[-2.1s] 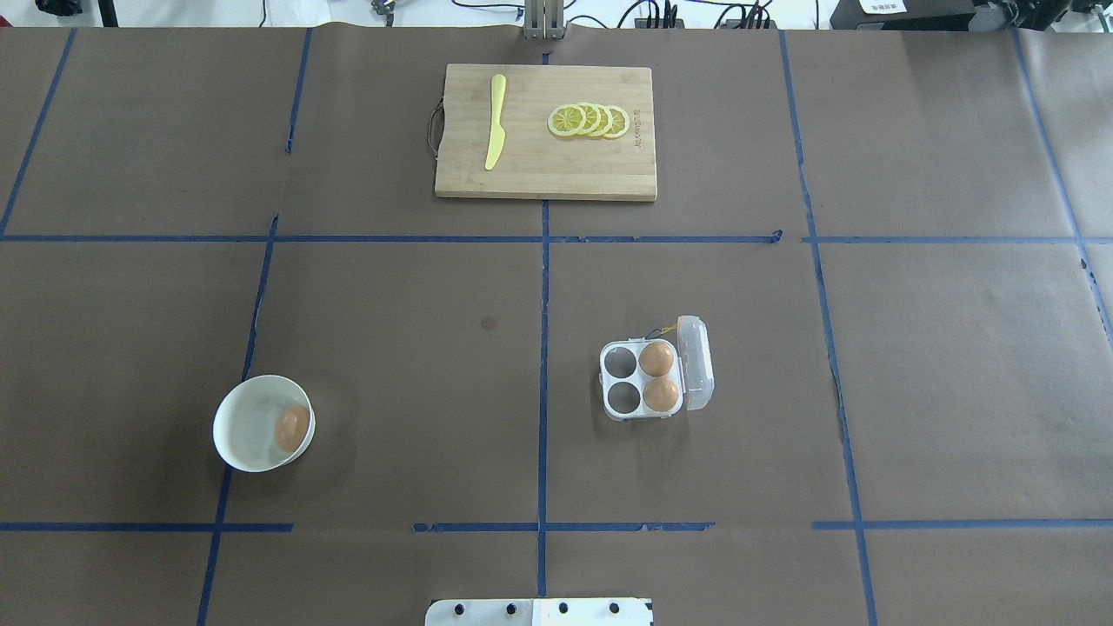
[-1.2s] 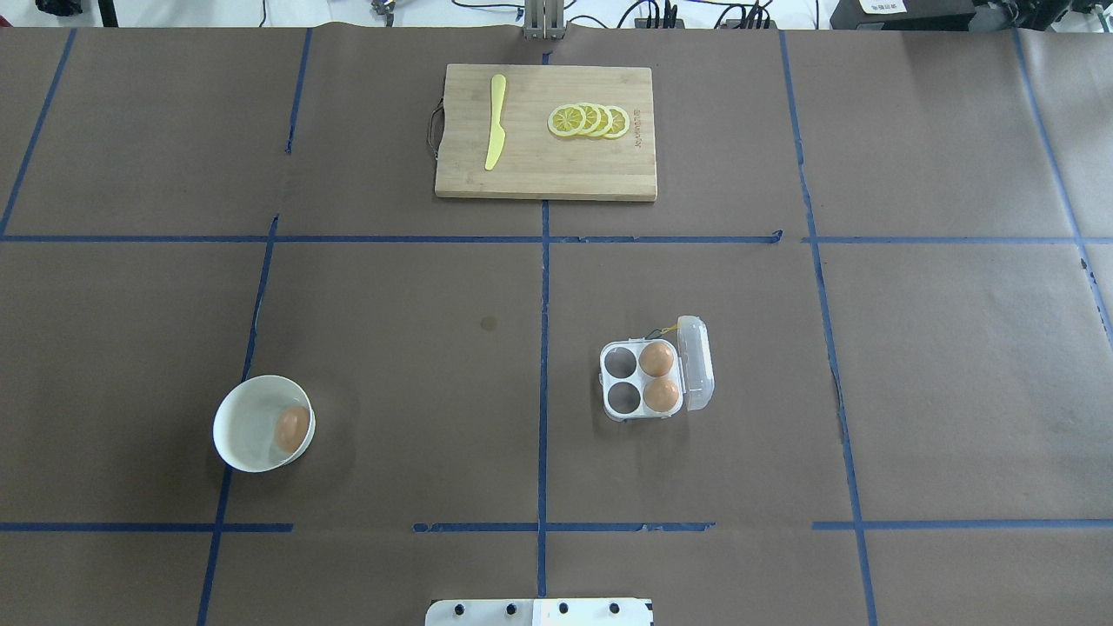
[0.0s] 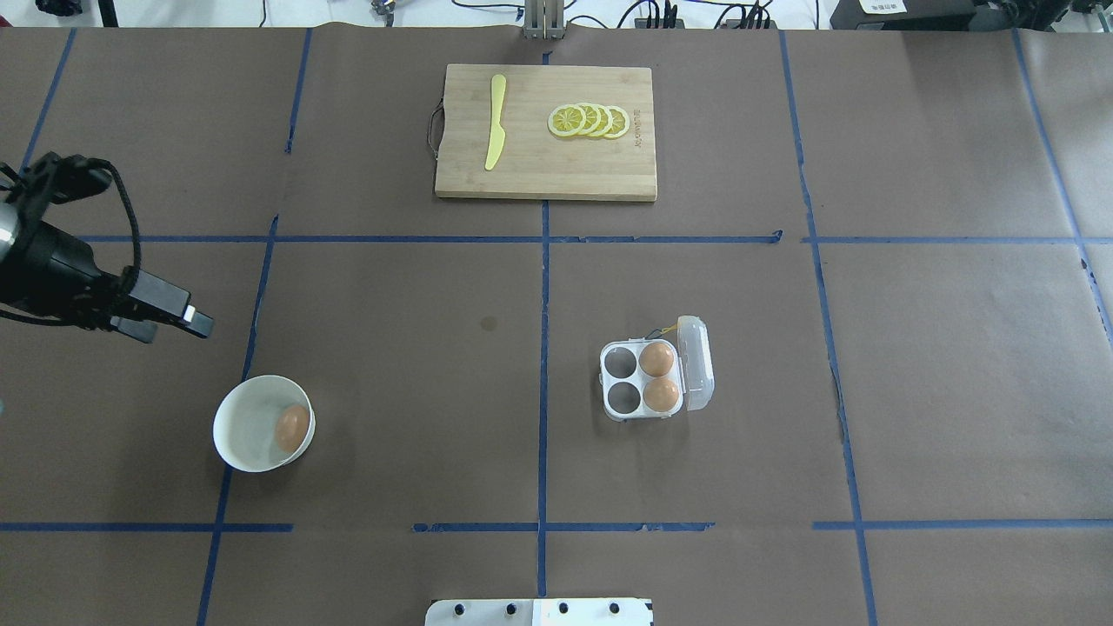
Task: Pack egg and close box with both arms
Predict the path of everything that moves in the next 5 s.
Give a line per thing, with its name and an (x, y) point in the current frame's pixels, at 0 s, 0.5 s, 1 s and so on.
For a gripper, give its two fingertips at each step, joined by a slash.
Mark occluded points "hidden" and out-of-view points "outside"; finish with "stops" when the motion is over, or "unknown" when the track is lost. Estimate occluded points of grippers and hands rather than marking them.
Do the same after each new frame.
brown egg: (292, 426) (292, 426) (292, 426) (292, 426) (292, 426) (292, 426) (292, 429) (290, 433) (289, 435) (289, 423) (289, 402)
robot's left gripper: (154, 333)/(205, 330) (180, 382)/(233, 373) (202, 408)/(256, 396) (234, 425)/(279, 415) (248, 429)/(290, 421) (259, 432)/(299, 424) (269, 436)/(307, 429) (274, 438)/(308, 432) (279, 437)/(306, 432) (276, 432)/(304, 427) (271, 412)/(298, 406)

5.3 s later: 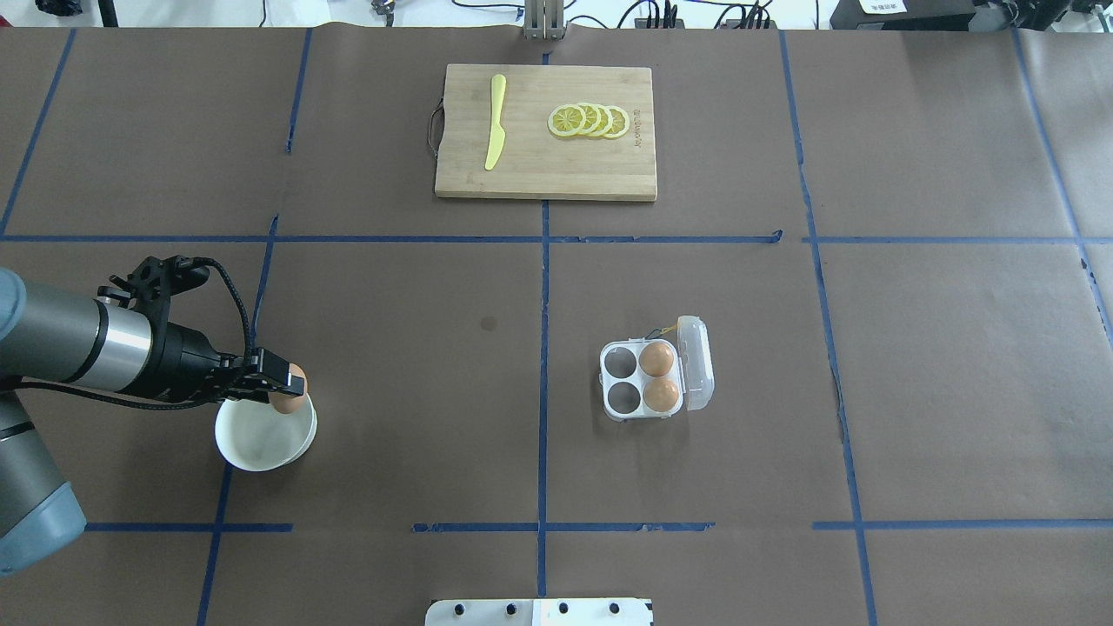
brown egg: (289, 388) (406, 356) (528, 365) (579, 363) (631, 360) (633, 363) (629, 367) (625, 370) (624, 393) stops
robot's left gripper: (277, 394)/(304, 388) (391, 360)/(418, 354) (532, 368)/(563, 363) (609, 379)/(641, 379) (621, 368)/(654, 368) (606, 371)/(638, 372) (607, 373)/(639, 373) (609, 378)/(642, 379) (592, 379)/(655, 380) (575, 376)/(638, 378) (471, 314)/(532, 325)

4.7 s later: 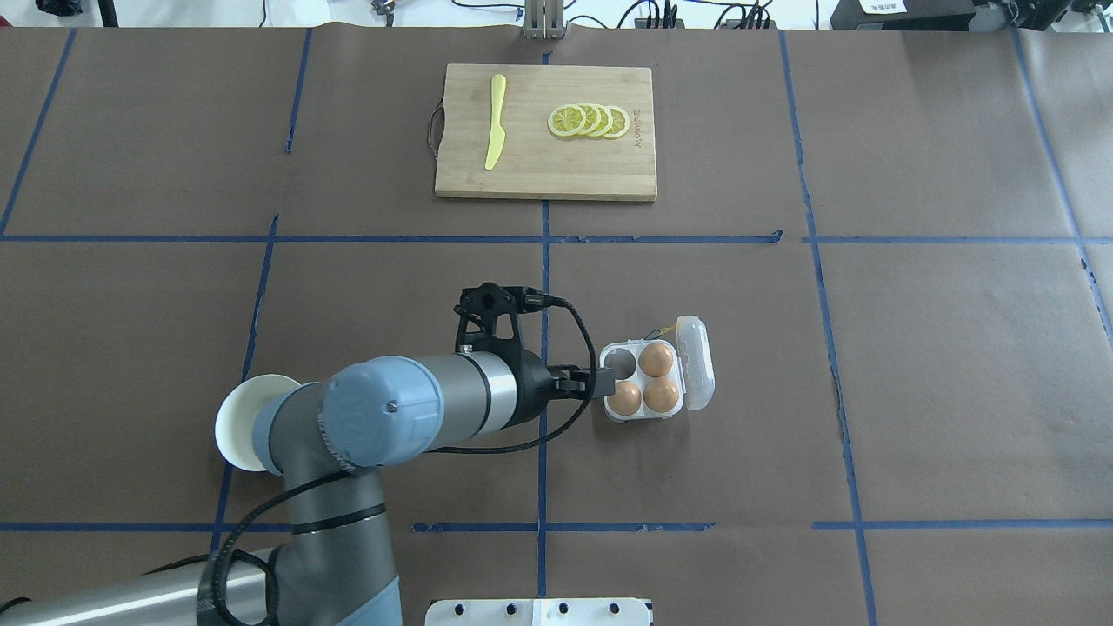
robot's left gripper: (547, 371)/(610, 374) (421, 288)/(481, 305) (230, 211)/(285, 250) (108, 166)/(158, 216) (92, 162)/(143, 212) (68, 166)/(120, 214) outside/(22, 221) outside outside outside outside
robot's right gripper: outside (1084, 244)/outside (914, 278)/(970, 286) (725, 337)/(782, 352) (597, 351)/(662, 371) (612, 332)/(681, 357) (690, 305)/(761, 327) (828, 265)/(900, 273) (990, 255)/(1061, 250) outside outside

